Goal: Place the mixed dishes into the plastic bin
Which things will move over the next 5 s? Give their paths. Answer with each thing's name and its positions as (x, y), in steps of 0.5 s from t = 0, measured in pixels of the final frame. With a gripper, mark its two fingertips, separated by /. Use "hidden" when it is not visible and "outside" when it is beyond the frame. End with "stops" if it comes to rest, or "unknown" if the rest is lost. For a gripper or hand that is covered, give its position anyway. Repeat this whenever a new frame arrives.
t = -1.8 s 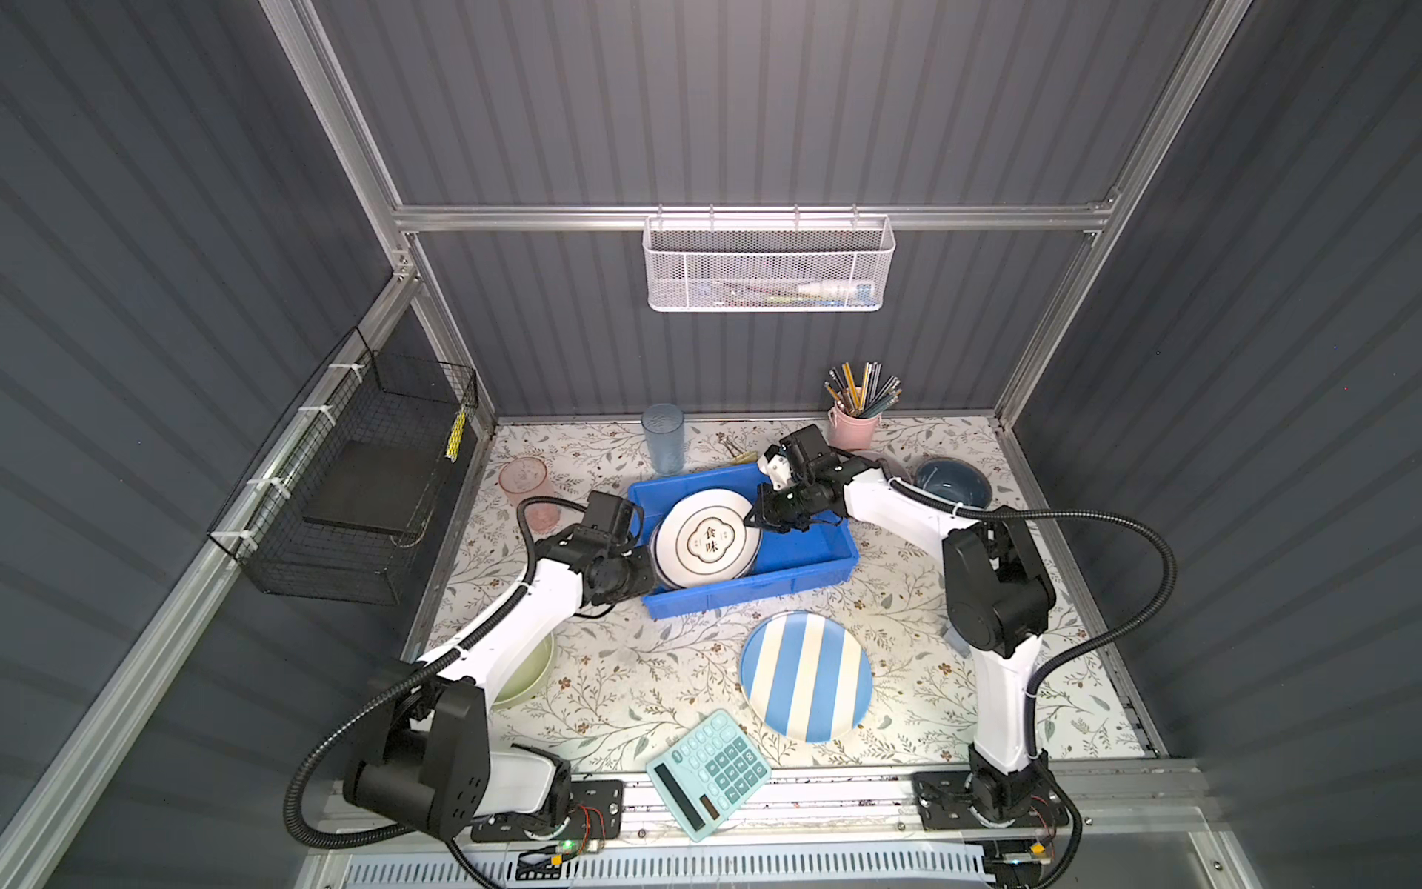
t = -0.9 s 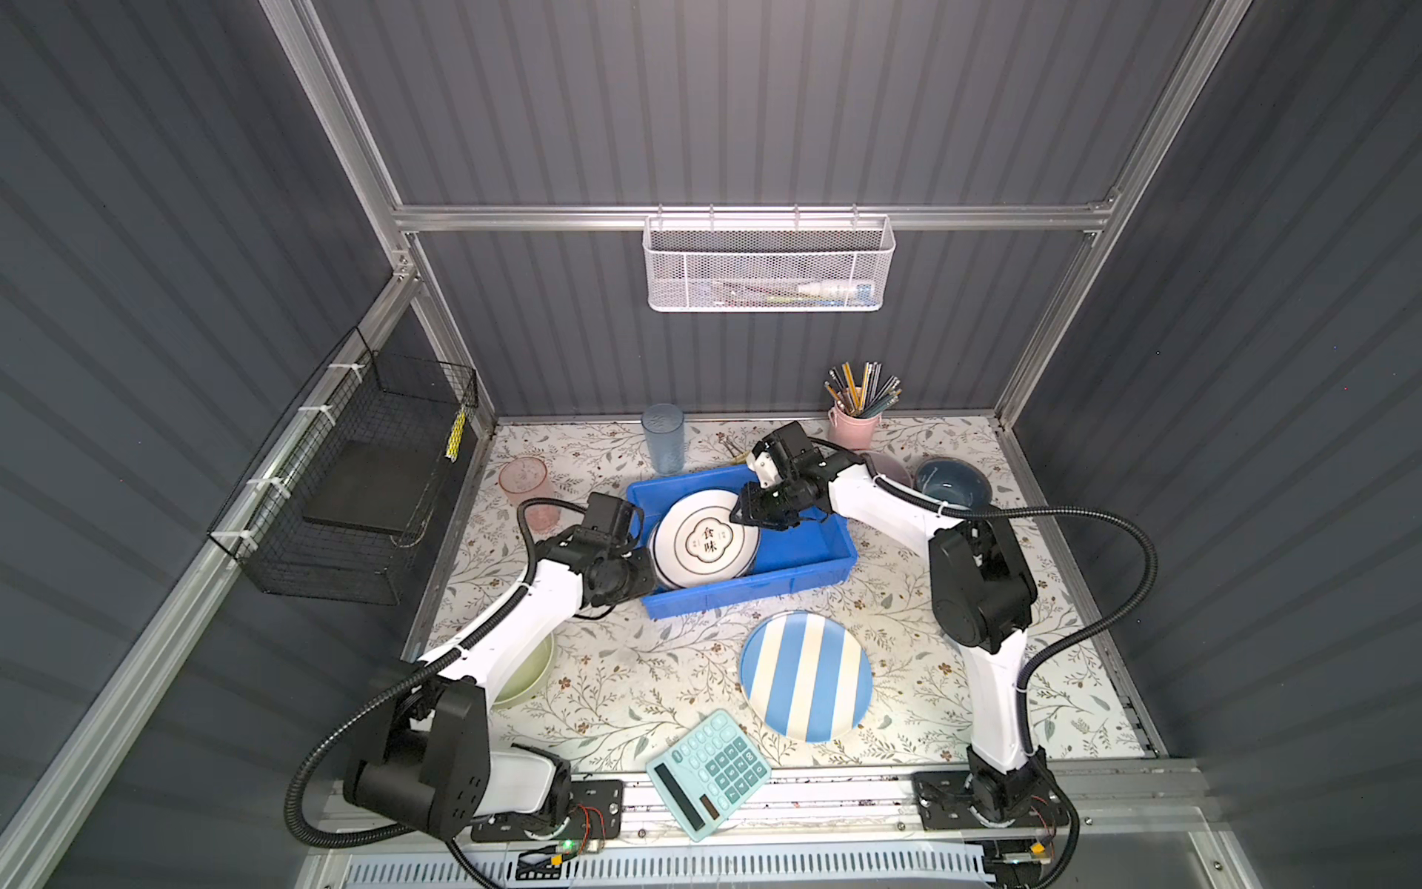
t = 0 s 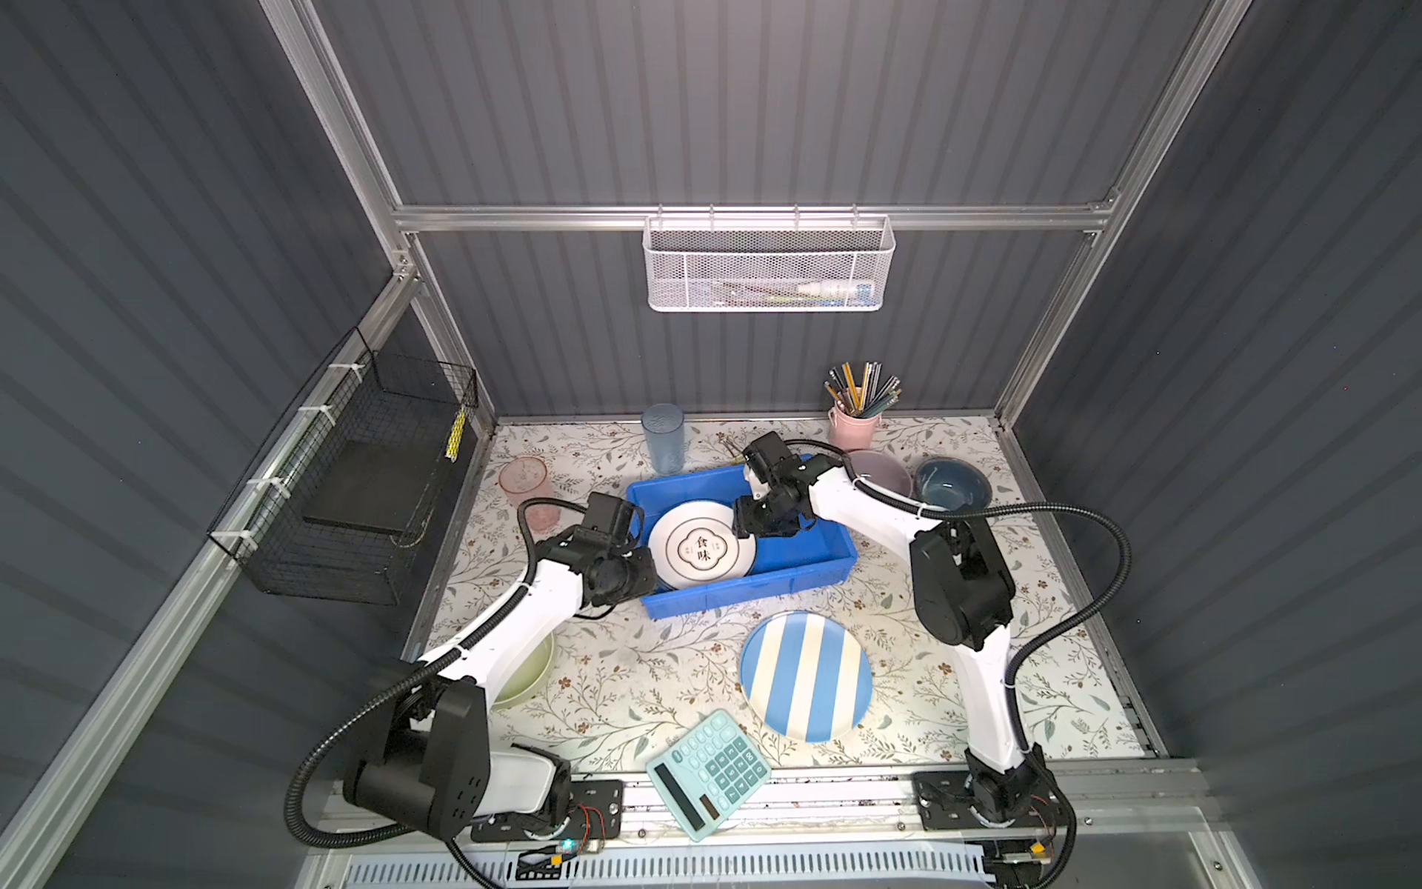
robot's left gripper: (638, 580)/(651, 575) (641, 580)/(654, 576) (643, 581)/(656, 576) (638, 570)/(664, 562) (641, 561)/(681, 560) (703, 615)/(734, 625) (733, 645)/(755, 654) (742, 649)/(759, 655) (746, 655)/(759, 660) stops
robot's right gripper: (732, 531)/(761, 529) (731, 531)/(761, 530) (721, 530)/(750, 529) (732, 529)/(764, 528) (782, 534)/(817, 531) (841, 604)/(877, 604) (857, 655)/(888, 659) (851, 678)/(878, 684) stops

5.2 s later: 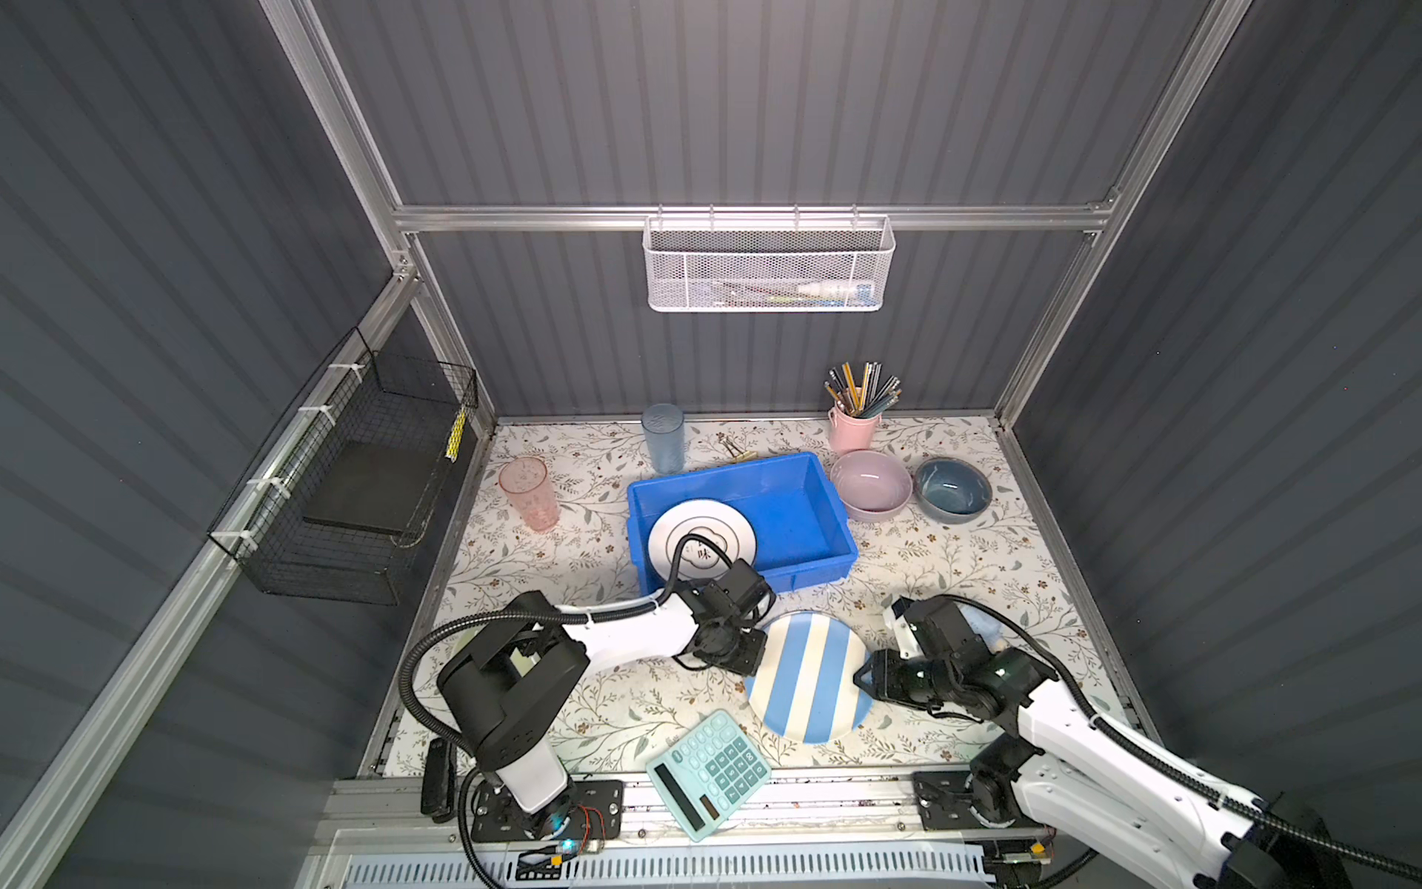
blue and white striped plate: (809, 676) (811, 678) (813, 680) (813, 680) (812, 678) (811, 676) (811, 673) (815, 672) (811, 641) (804, 594) (797, 547)
robot's left gripper: (751, 657)/(759, 660) (754, 656)/(761, 658) (755, 655)/(763, 657) (755, 655)/(763, 657) (756, 655)/(762, 657) (755, 655)/(761, 657) (753, 654)/(760, 656) (750, 621)/(769, 626) (683, 583)/(713, 584) (620, 591)/(645, 586) (638, 586)/(652, 583)
robot's right gripper: (854, 679)/(875, 685) (858, 682)/(879, 688) (861, 675)/(882, 680) (857, 678)/(876, 683) (856, 677)/(868, 682) (849, 667)/(856, 670) (848, 656)/(850, 658) (852, 655)/(854, 656) (854, 653)/(856, 653) (849, 619)/(851, 619) (834, 535)/(835, 536)

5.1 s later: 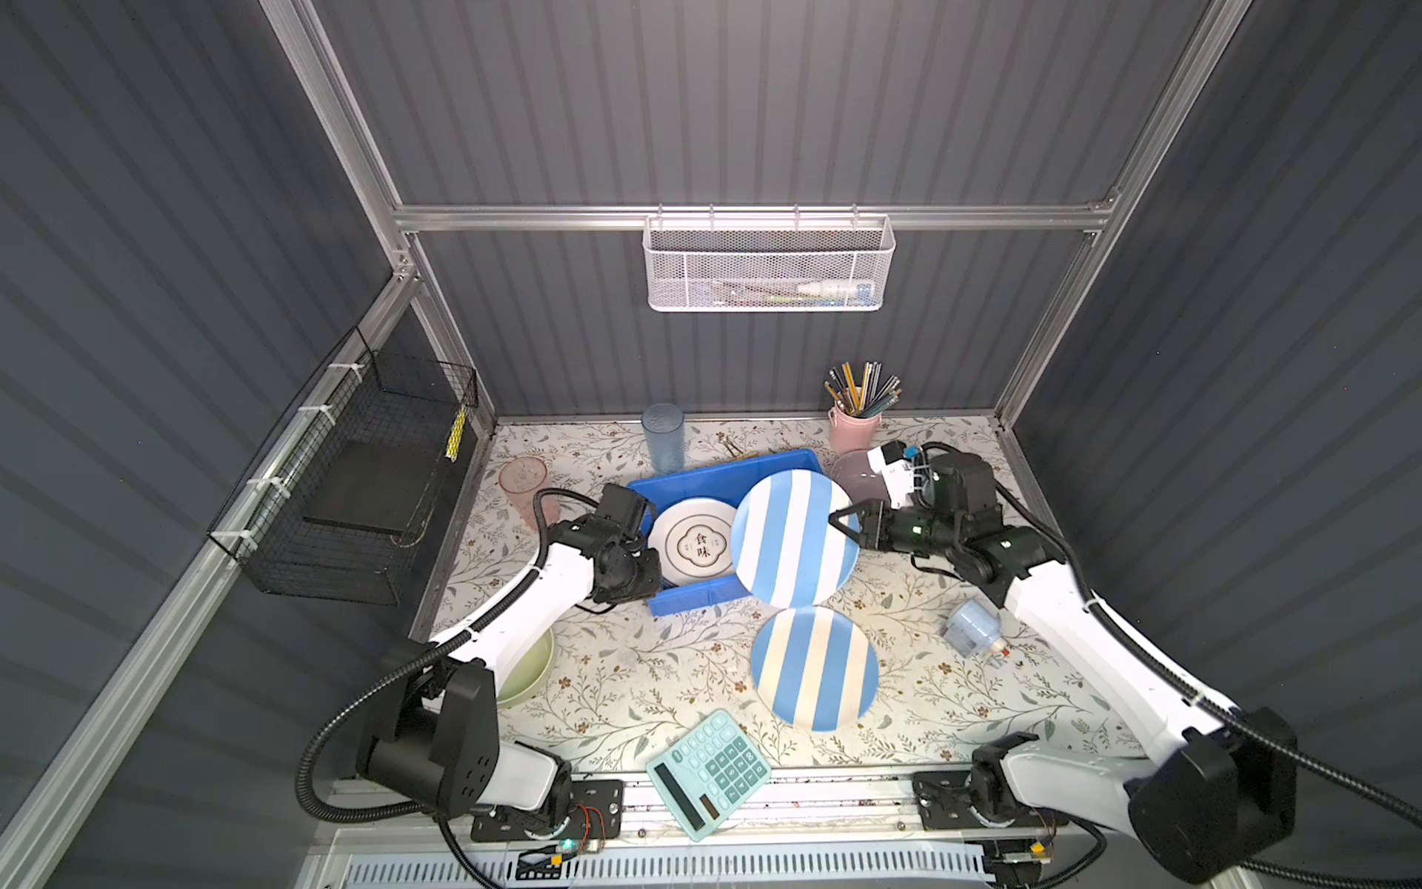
blue and white striped plate: (795, 538) (773, 513) (739, 524) (717, 530) (713, 535) stops
robot's right gripper: (831, 519)/(833, 520) (806, 493)/(808, 493) (764, 506)/(766, 506) (748, 509)/(749, 510) (741, 517)/(744, 518) (746, 528)/(757, 529) (746, 533)/(764, 534) (739, 539)/(762, 538) stops

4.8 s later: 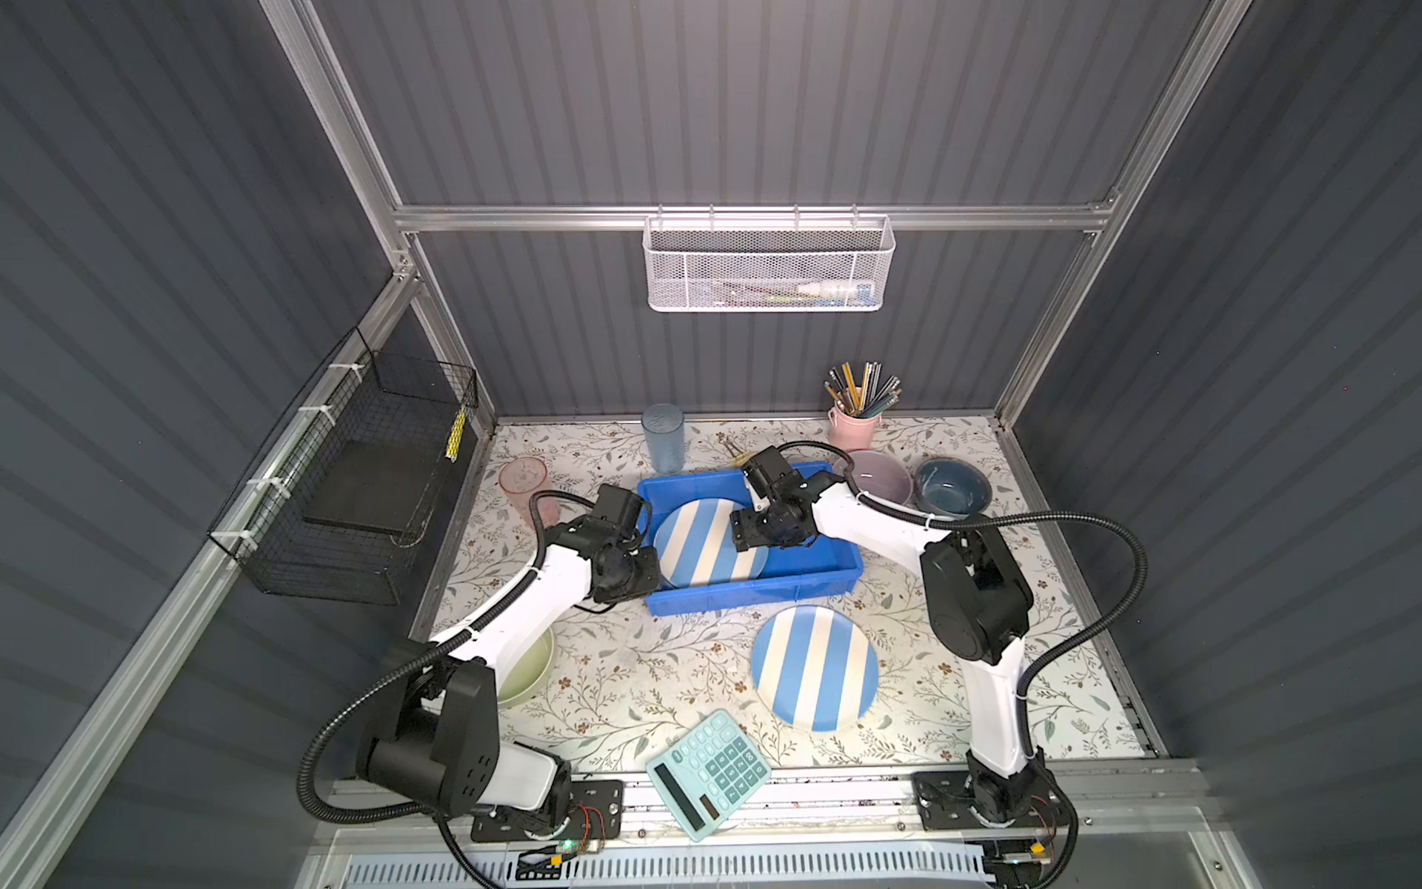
robot's left gripper: (647, 583)/(652, 581) (647, 583)/(652, 581) (647, 583)/(652, 581) (642, 574)/(667, 569) (656, 569)/(690, 567) (726, 631)/(750, 640) (759, 659)/(775, 667) (753, 666)/(762, 670) stops
robot's right gripper: (732, 539)/(770, 533) (725, 546)/(760, 539) (723, 547)/(759, 541) (737, 517)/(777, 510) (790, 559)/(825, 558) (827, 615)/(855, 619) (849, 653)/(871, 662) (860, 659)/(885, 670) (850, 653)/(872, 663) (845, 660)/(864, 669) (850, 660)/(859, 665)

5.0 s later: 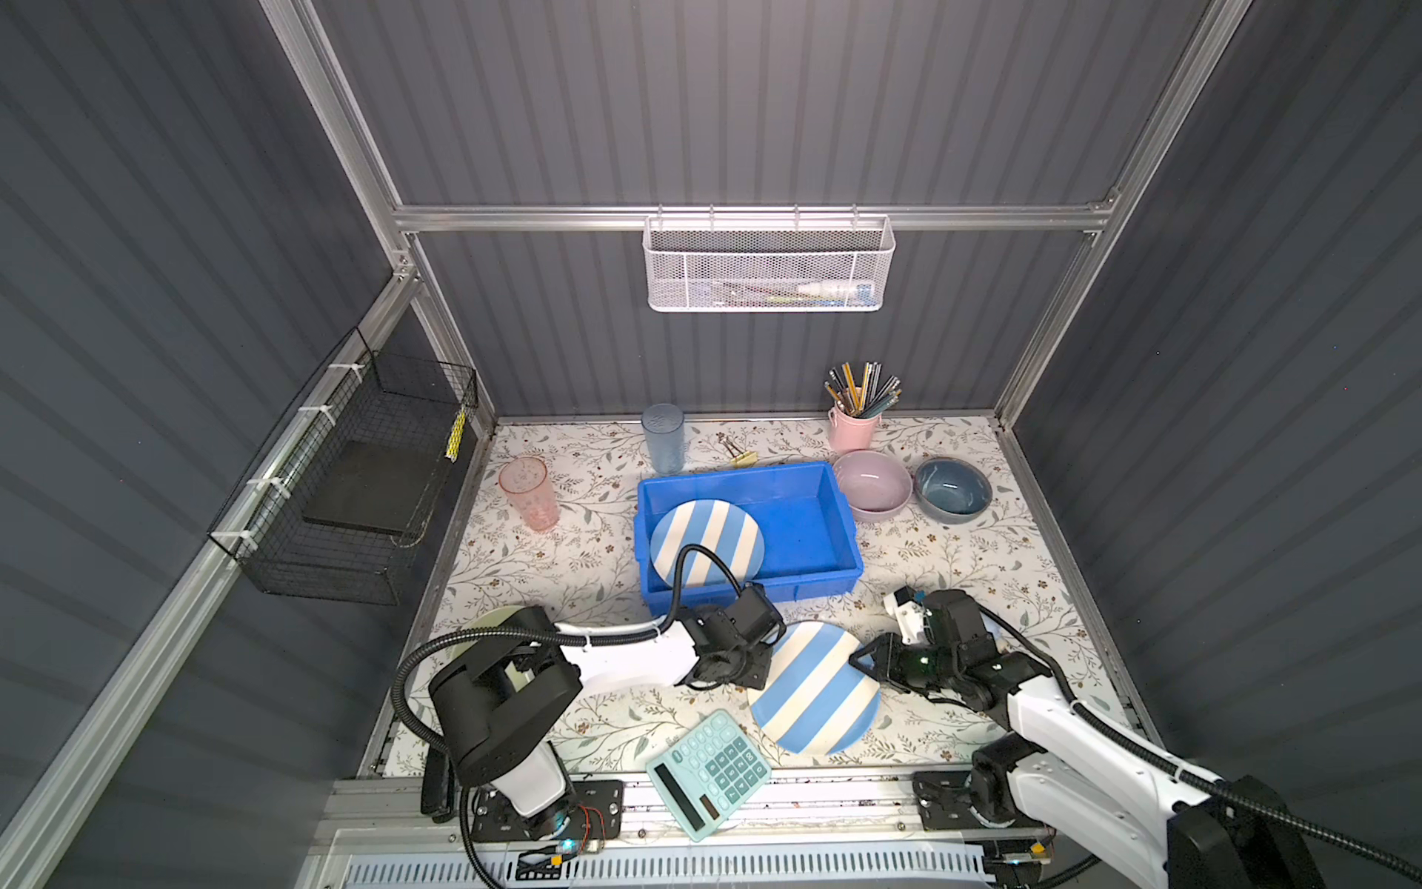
blue and white striped plate: (815, 687) (811, 680) (820, 687) (805, 627) (791, 567) (764, 525) (729, 528) (711, 536) stops
robot's left gripper: (755, 661)/(761, 663) (751, 660)/(759, 662) (739, 627)/(762, 634) (650, 578)/(683, 577) (625, 580)/(651, 576) (639, 576)/(653, 574) stops
robot's right gripper: (850, 660)/(859, 665) (851, 649)/(853, 650) (860, 653)/(862, 653) (853, 633)/(855, 633) (832, 533)/(833, 534) (805, 490)/(806, 490) (761, 498)/(763, 499) (744, 505)/(746, 505) (734, 507)/(743, 510) (733, 515)/(754, 516) (729, 527)/(755, 526)

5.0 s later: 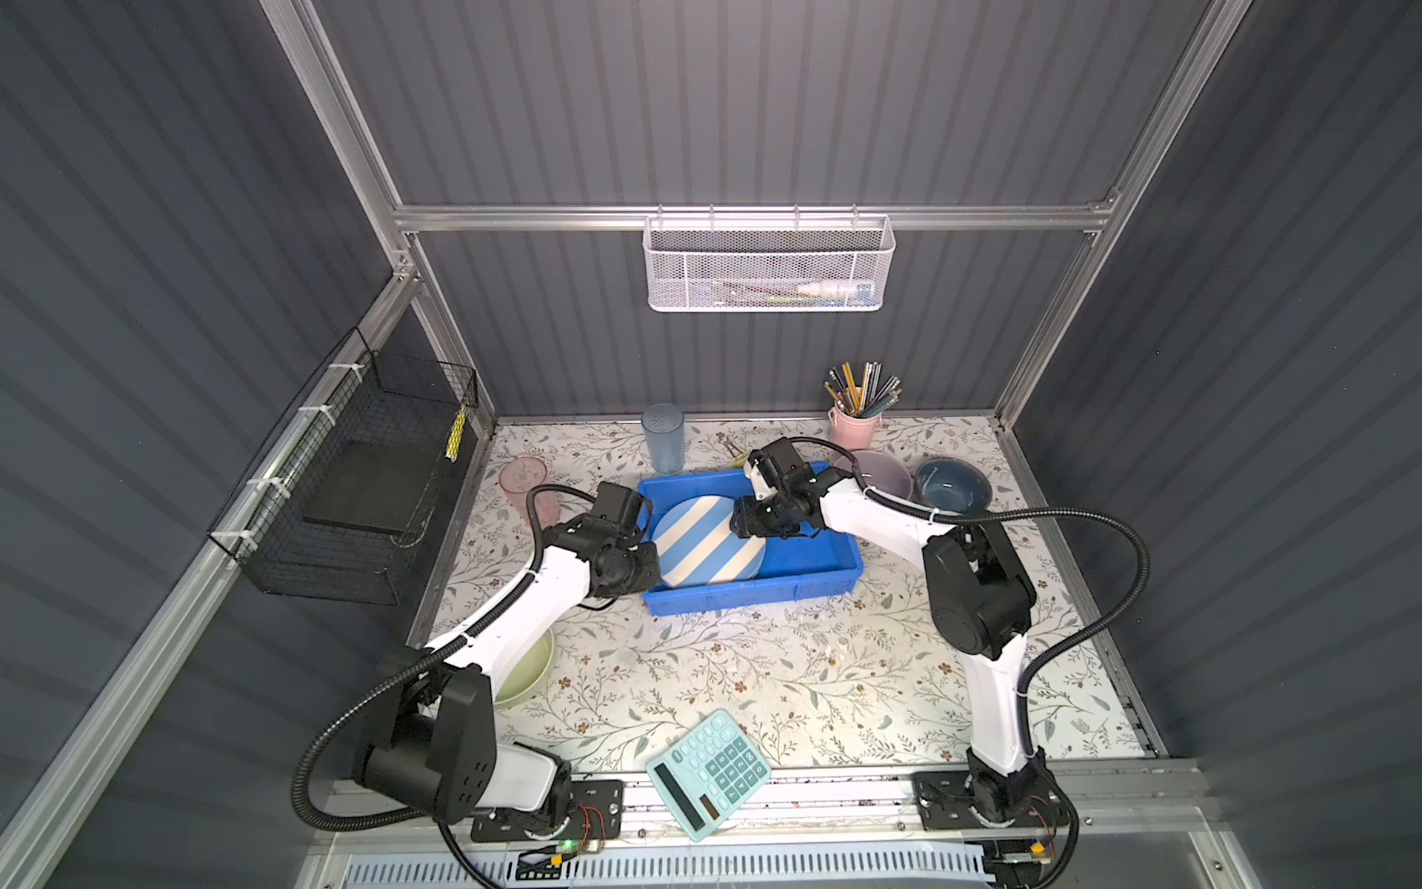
robot's left gripper: (642, 574)/(648, 573) (643, 574)/(648, 573) (637, 568)/(649, 565) (613, 566)/(651, 559) stops
robot's right gripper: (729, 527)/(755, 526) (727, 527)/(755, 525) (726, 517)/(757, 515) (809, 473)/(840, 478) (878, 506)/(906, 517) (882, 508)/(906, 521) (887, 505)/(898, 511) (895, 507)/(898, 509) (898, 503)/(901, 505) (905, 483)/(908, 484) (912, 463)/(915, 464)

